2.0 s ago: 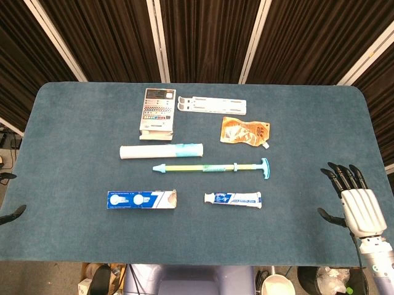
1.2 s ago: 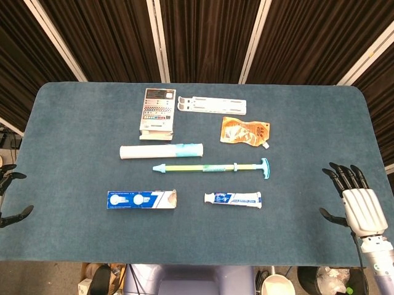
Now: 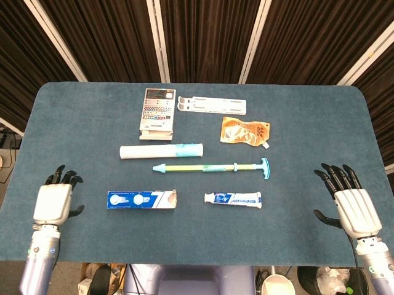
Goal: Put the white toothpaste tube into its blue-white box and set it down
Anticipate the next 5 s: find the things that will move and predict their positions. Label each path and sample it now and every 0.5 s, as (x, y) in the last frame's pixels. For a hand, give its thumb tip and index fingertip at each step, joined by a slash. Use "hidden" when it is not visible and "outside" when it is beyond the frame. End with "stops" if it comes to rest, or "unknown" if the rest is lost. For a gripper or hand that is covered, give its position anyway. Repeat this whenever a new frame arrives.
blue-white toothpaste box: (142, 199) (142, 199) (142, 199) (140, 199) (135, 198) (131, 198) (129, 196) (118, 181) (63, 157) (55, 149) (57, 152)
left robot hand: (84, 206)/(83, 181) (104, 211)/(105, 186) (124, 210)/(127, 186) (138, 209)/(142, 187) (132, 207)/(135, 188) (128, 208)/(131, 189) (126, 206)/(129, 186) (114, 192)/(114, 170) (63, 170)/(57, 146) (56, 162)/(50, 138) (58, 166)/(52, 141)
right robot hand: (314, 211)/(314, 171) (318, 210)/(318, 170) (322, 210)/(323, 170) (327, 211)/(328, 171) (330, 213)/(332, 173) (331, 213)/(332, 174) (331, 212)/(332, 173) (326, 211)/(327, 172) (289, 221)/(282, 184) (252, 224)/(241, 191) (241, 211)/(231, 180)

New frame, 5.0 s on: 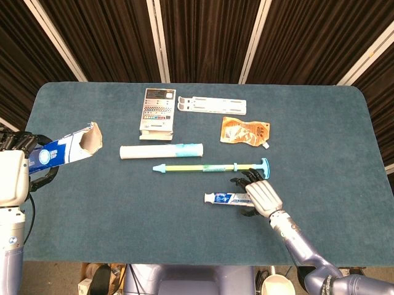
blue-white toothpaste box: (57, 152) (58, 153) (60, 155) (62, 157) (64, 157) stops
left robot hand: (58, 166)/(52, 141) (60, 168)/(54, 143) (61, 169)/(55, 144) (63, 171)/(58, 147) (65, 172)/(60, 147) stops
right robot hand: (241, 211)/(231, 180) (241, 213)/(232, 182) (242, 209)/(235, 183) (243, 206)/(237, 183) (243, 208)/(238, 186) (243, 208)/(237, 187) (241, 212)/(233, 189) (240, 209)/(233, 187) (241, 208)/(235, 187) (246, 208)/(240, 187) (246, 208)/(242, 194)

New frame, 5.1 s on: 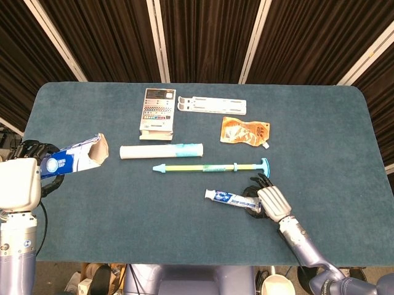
blue-white toothpaste box: (64, 160) (61, 159) (64, 162) (82, 171) (113, 183) (113, 175) (133, 173) (154, 181) (165, 187) (168, 187) (172, 190)
white toothpaste tube: (234, 200) (233, 199) (233, 194) (243, 187) (250, 167) (229, 174) (206, 190) (201, 193) (204, 193) (202, 197) (201, 198)
left robot hand: (64, 175)/(60, 151) (61, 174)/(56, 150) (64, 177)/(60, 153) (82, 185)/(79, 161) (108, 196)/(109, 173) (111, 187)/(108, 167) (129, 185)/(128, 165) (149, 193)/(150, 172) (159, 199)/(161, 177) (161, 199)/(164, 176) (163, 202)/(168, 178)
right robot hand: (246, 208)/(243, 195) (244, 208)/(242, 195) (244, 204)/(244, 192) (251, 196)/(250, 184) (256, 178)/(256, 165) (236, 188)/(232, 172) (213, 206)/(206, 188) (209, 209)/(203, 192) (212, 208)/(207, 191) (210, 211)/(207, 195) (210, 212)/(206, 197)

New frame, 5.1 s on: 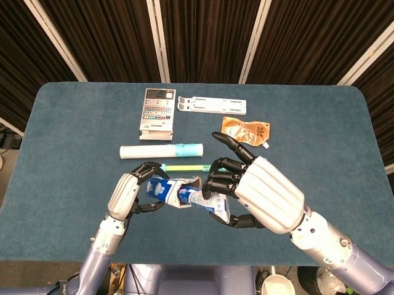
blue-white toothpaste box: (172, 191) (174, 196) (174, 197) (174, 197) (173, 195) (169, 195) (143, 187) (112, 181) (120, 183) (126, 181) (144, 188)
white toothpaste tube: (201, 199) (195, 201) (191, 200) (192, 198) (195, 197) (190, 194) (162, 182) (119, 175) hidden hidden hidden
left robot hand: (164, 203)/(169, 179) (167, 206)/(171, 181) (169, 208)/(172, 183) (168, 208)/(171, 183) (164, 208)/(167, 183) (160, 209)/(163, 183) (138, 202)/(140, 173) (107, 197)/(112, 163) (113, 195)/(111, 173) (121, 192)/(118, 173) (138, 198)/(138, 182)
right robot hand: (210, 213)/(206, 197) (206, 215)/(202, 200) (204, 213)/(201, 199) (209, 212)/(197, 186) (217, 215)/(187, 162) (222, 206)/(195, 149) (243, 193)/(221, 136) (275, 181)/(275, 119) (275, 185)/(276, 124) (283, 192)/(287, 133) (286, 196)/(292, 140)

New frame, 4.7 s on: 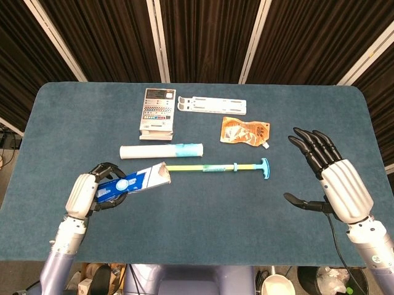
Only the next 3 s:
blue-white toothpaste box: (133, 183) (151, 192) (169, 191) (174, 184) stops
left robot hand: (127, 192)/(125, 176) (145, 201)/(146, 186) (162, 199)/(163, 184) (168, 191)/(169, 177) (174, 190)/(175, 171) (171, 194)/(176, 169) (108, 189)/(107, 162)
right robot hand: (284, 194)/(289, 137) (288, 197)/(294, 143) (296, 197)/(303, 144) (297, 200)/(304, 149) (298, 201)/(305, 151) (300, 203)/(307, 153) (297, 209)/(298, 165)

